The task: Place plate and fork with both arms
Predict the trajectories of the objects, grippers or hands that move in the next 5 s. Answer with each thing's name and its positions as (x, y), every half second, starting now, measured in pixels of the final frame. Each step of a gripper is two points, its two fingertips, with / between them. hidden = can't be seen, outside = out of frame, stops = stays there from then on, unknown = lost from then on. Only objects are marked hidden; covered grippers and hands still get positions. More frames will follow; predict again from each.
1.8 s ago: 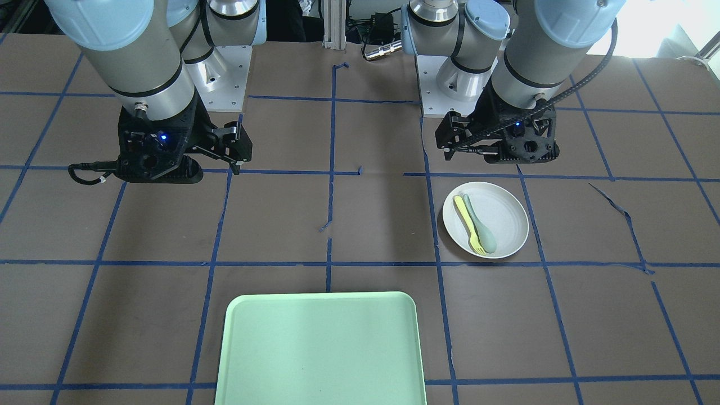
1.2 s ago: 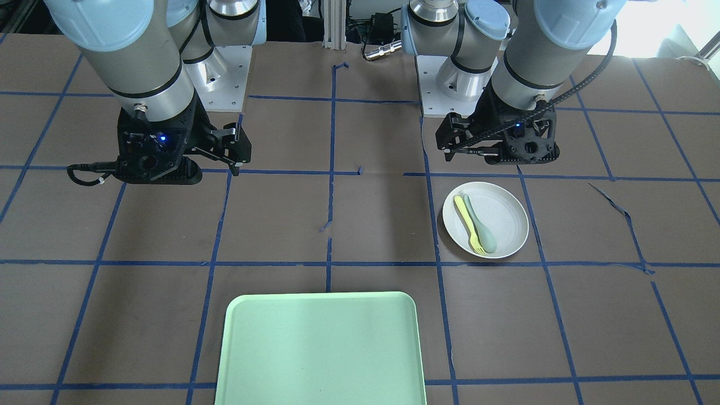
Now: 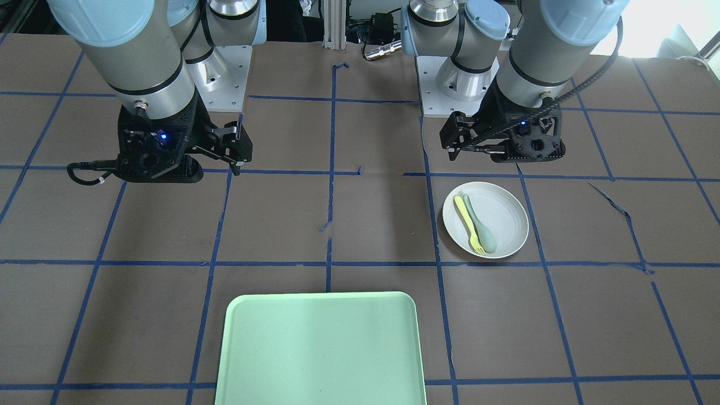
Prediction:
white round plate: (485, 219) (485, 219) (485, 219) (485, 219) (485, 220) (486, 227) (481, 245) (467, 266) (396, 307) (337, 341) (327, 349)
yellow plastic fork: (468, 225) (468, 225) (468, 225) (468, 225) (468, 226) (469, 234) (464, 252) (450, 273) (380, 314) (323, 347) (313, 355)
pale green spoon: (479, 224) (479, 224) (479, 224) (479, 224) (479, 225) (480, 232) (475, 248) (462, 267) (393, 305) (337, 337) (328, 343)
robot's left gripper: (504, 155)/(454, 158) (567, 181)/(523, 184) (560, 209)/(524, 210) (539, 215)/(508, 214) (526, 218)/(506, 216) (525, 222)/(524, 222) (533, 235)/(532, 235) (476, 290)/(474, 290) (410, 334)/(409, 334) (386, 338)/(384, 338) (378, 347)/(376, 347)

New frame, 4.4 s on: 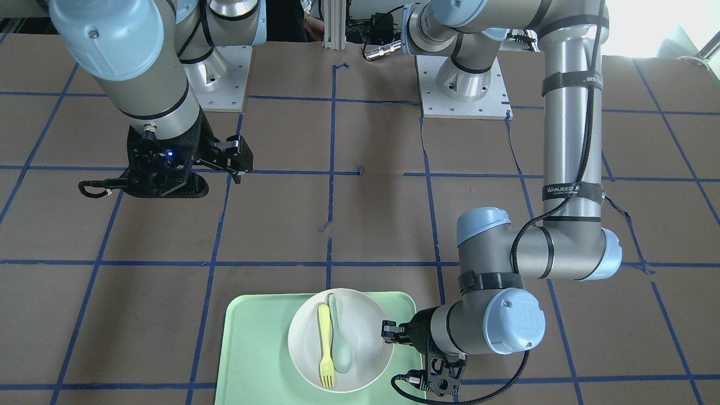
white round plate: (340, 340) (329, 347) stops
yellow plastic fork: (325, 345) (315, 354) (312, 357) (312, 357) (312, 357) (312, 357) (311, 357) (310, 357) (309, 357) (302, 361) (296, 366)
pale green spoon: (339, 335) (330, 342) stops
robot's left gripper: (389, 338)/(387, 338) (379, 345)/(377, 344) (405, 346)/(376, 343) (498, 304)/(453, 299) (534, 283)/(490, 277) (534, 282)/(490, 276) (532, 280)/(489, 274) (532, 279)/(488, 273) (532, 279)/(489, 273) (535, 278)/(492, 272) (542, 276)/(498, 270)
robot's right gripper: (238, 181)/(181, 181) (237, 181)/(181, 181) (239, 198)/(182, 198) (268, 281)/(222, 282) (298, 331)/(270, 334) (314, 334)/(292, 338) (318, 334)/(298, 338) (315, 334)/(300, 337) (316, 334)/(300, 337) (309, 335)/(304, 336) (295, 338)/(290, 339)

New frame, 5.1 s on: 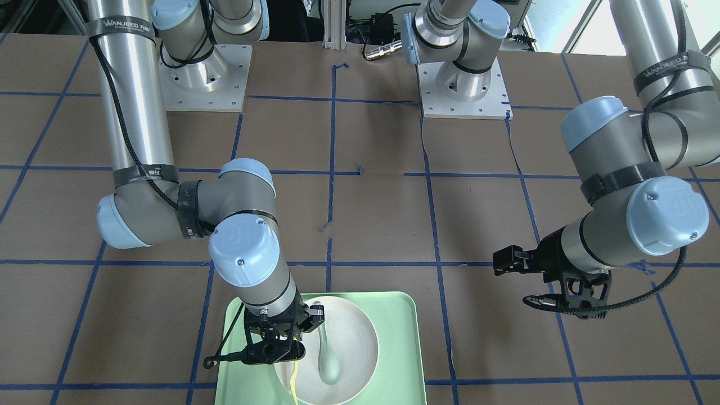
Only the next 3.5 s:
yellow plastic fork: (295, 367) (282, 368) (269, 368) (257, 369) stops
robot's left gripper: (542, 275)/(497, 270) (539, 275)/(494, 270) (535, 272)/(491, 267) (539, 266)/(493, 262) (541, 223)/(490, 223) (544, 177)/(491, 177) (540, 162)/(487, 162) (539, 161)/(487, 161)
robot's right gripper: (289, 340)/(284, 341) (252, 352)/(247, 353) (264, 347)/(244, 351) (257, 317)/(208, 324) (221, 239)/(164, 244) (220, 185)/(161, 189) (231, 174)/(173, 178) (230, 166)/(171, 170)

